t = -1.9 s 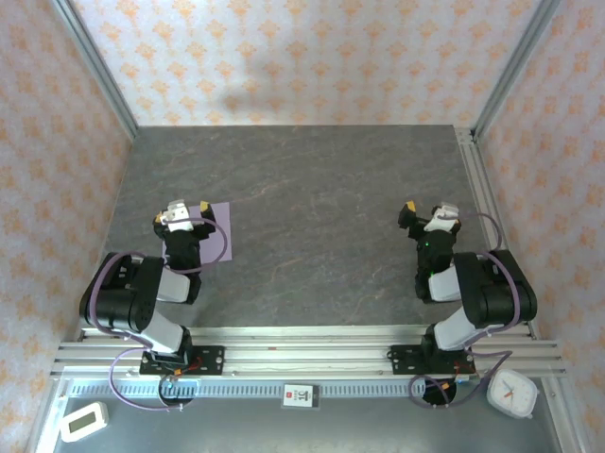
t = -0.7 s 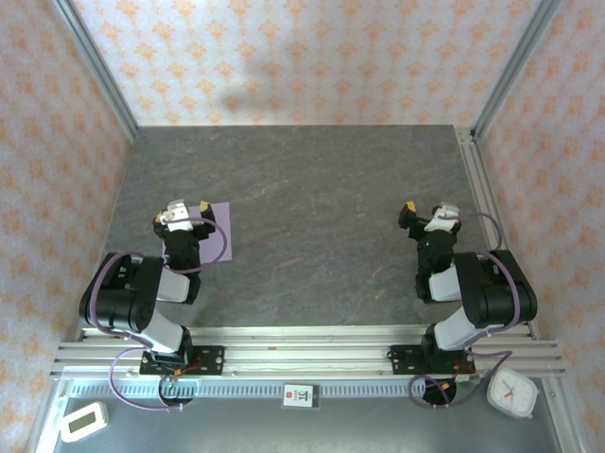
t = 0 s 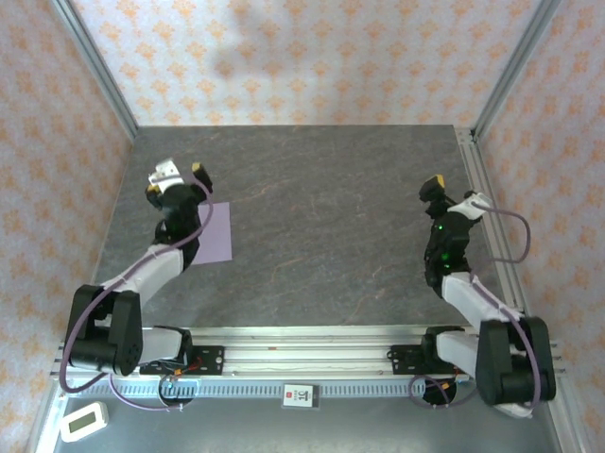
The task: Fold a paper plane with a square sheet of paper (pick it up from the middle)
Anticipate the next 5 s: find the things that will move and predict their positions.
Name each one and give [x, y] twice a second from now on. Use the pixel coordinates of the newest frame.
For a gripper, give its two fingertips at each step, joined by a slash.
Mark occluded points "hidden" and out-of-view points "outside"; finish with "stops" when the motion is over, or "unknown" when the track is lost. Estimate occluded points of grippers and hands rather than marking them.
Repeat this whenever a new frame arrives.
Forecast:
purple square sheet of paper: [197, 235] [197, 235] [204, 235] [234, 238] [286, 246] [303, 254] stops
robot's left gripper: [159, 182]/[192, 168] [187, 217]/[216, 203] [199, 230]/[228, 217] [229, 231]/[257, 220] [300, 237]/[329, 227] [282, 229]/[315, 229] [270, 240]/[303, 240] [271, 239]/[304, 238] [270, 242]/[303, 241] [274, 234]/[308, 237] [280, 229]/[308, 244]
robot's right gripper: [441, 178]/[468, 199] [395, 200]/[418, 215] [380, 229]/[402, 242] [381, 225]/[403, 237] [381, 228]/[403, 241] [377, 241]/[391, 251] [358, 262]/[362, 265] [351, 258]/[354, 260] [349, 258]/[351, 259] [345, 224]/[355, 229] [356, 235]/[375, 244]

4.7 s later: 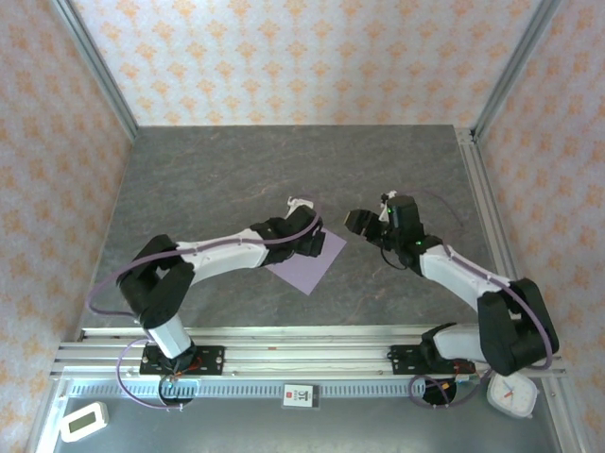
robot's left gripper: [282, 227]/[314, 236] [284, 230]/[310, 247] [288, 238]/[313, 254] [288, 238]/[314, 253] [292, 238]/[318, 253] [289, 245]/[315, 260] [291, 245]/[315, 258] [296, 246]/[312, 255] [292, 234]/[318, 247] [285, 239]/[310, 252] [289, 242]/[310, 253]
robot's right gripper: [349, 219]/[365, 228] [358, 236]/[378, 246] [358, 236]/[380, 246] [358, 237]/[381, 248] [359, 238]/[381, 249] [360, 237]/[382, 248] [362, 237]/[384, 247] stops

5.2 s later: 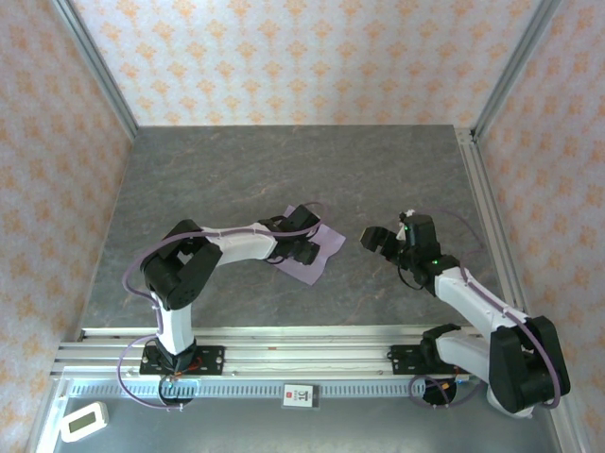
purple square sheet of paper: [302, 244] [298, 248] [296, 249] [295, 249] [300, 247] [310, 245] [320, 243] [310, 257] [308, 260] [313, 261] [317, 262]
robot's left gripper: [292, 242]/[310, 252] [285, 239]/[312, 249] [274, 253]/[305, 262] [274, 256]/[301, 264] [279, 255]/[299, 260] [291, 247]/[302, 249] [304, 238]/[313, 237] [295, 254]/[303, 252] [289, 263]/[295, 257] [300, 269]/[305, 263] [304, 271]/[308, 265]
robot's right gripper: [366, 236]/[388, 247] [366, 236]/[388, 247] [365, 236]/[387, 247] [365, 236]/[387, 247] [366, 236]/[387, 247] [365, 236]/[387, 247] [366, 236]/[387, 247] [365, 237]/[386, 248] [355, 246]/[372, 257] [343, 247]/[357, 259] [339, 248]/[352, 259]

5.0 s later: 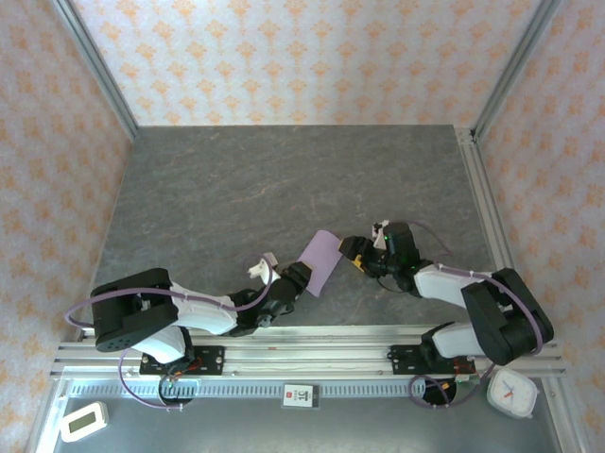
robot's left gripper: [304, 271]/[308, 265] [306, 272]/[310, 266] [308, 274]/[312, 268] [305, 279]/[311, 269] [298, 295]/[312, 277] [280, 276]/[306, 263] [277, 246]/[310, 244] [280, 254]/[311, 257] [278, 256]/[310, 260] stops
robot's right gripper: [339, 248]/[352, 258] [336, 249]/[345, 257] [333, 245]/[338, 250] [333, 246]/[333, 246] [331, 245]/[331, 245] [331, 248]/[331, 248] [331, 250]/[331, 250] [327, 251]/[327, 251] [325, 245]/[333, 249] [334, 236]/[343, 241] [336, 247]/[336, 247]

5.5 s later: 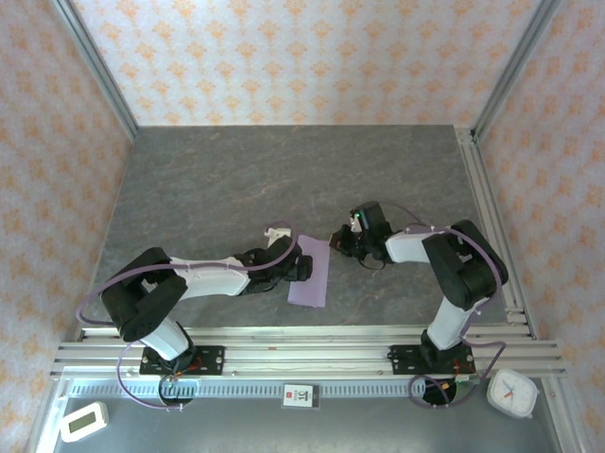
robot's right gripper: [330, 244]/[330, 244] [327, 241]/[327, 241] [334, 234]/[334, 234] [339, 247]/[339, 247] [339, 251]/[339, 251] [337, 251]/[337, 251] [333, 256]/[333, 256] [331, 255]/[331, 255] [326, 259]/[326, 259] stops

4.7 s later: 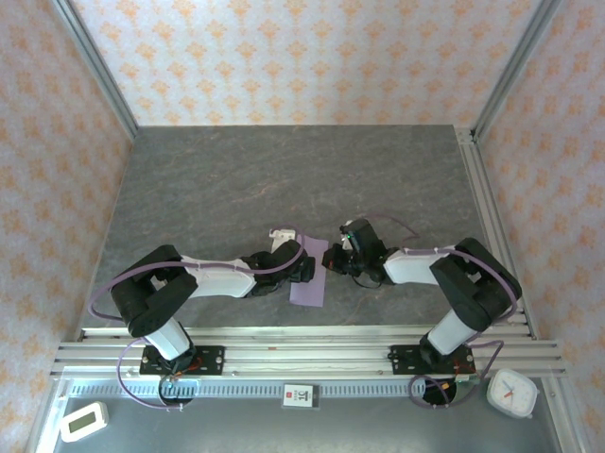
robot's left gripper: [276, 259]/[308, 262] [276, 259]/[308, 262] [278, 258]/[310, 261] [300, 251]/[314, 253] [308, 261]/[310, 261] [301, 268]/[302, 268] [300, 267]/[301, 267] [302, 247]/[302, 247] [297, 254]/[298, 254] [302, 234]/[303, 234] [296, 240]/[296, 240]

